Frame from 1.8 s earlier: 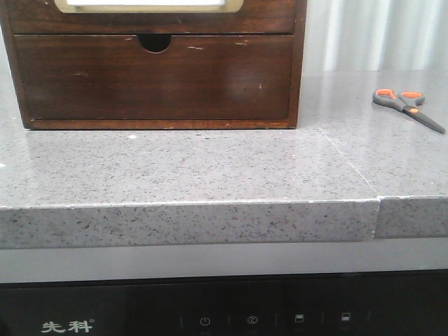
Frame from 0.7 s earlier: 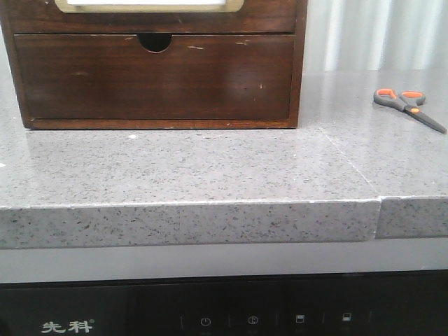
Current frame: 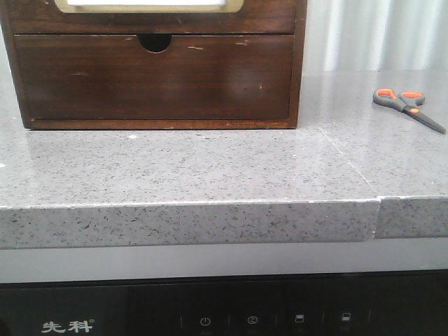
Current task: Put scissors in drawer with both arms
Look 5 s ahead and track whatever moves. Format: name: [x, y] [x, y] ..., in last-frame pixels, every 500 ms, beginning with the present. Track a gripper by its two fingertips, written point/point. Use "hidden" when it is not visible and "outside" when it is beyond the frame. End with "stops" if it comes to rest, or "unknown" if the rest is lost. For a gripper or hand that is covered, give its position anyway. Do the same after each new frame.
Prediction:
wooden drawer with white handle: [153, 15] [153, 15] [153, 15] [153, 15] [153, 15] [153, 15] [153, 15] [153, 15] [154, 15] [161, 20] [164, 23]
left gripper: outside outside outside outside outside outside [87, 17]/[78, 0] [92, 16]/[84, 0] [83, 13]/[77, 0] [46, 18]/[40, 2] [32, 31]/[23, 5]

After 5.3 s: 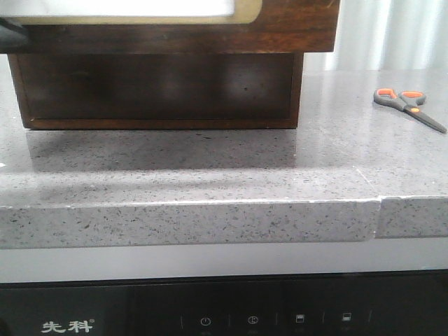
left gripper: [27, 39]/[15, 7] [25, 70]/[7, 55] outside outside outside outside outside outside outside outside outside
right gripper: outside outside outside outside outside outside outside outside [406, 107]/[442, 106] [408, 117]/[436, 116] [422, 118]/[433, 116]

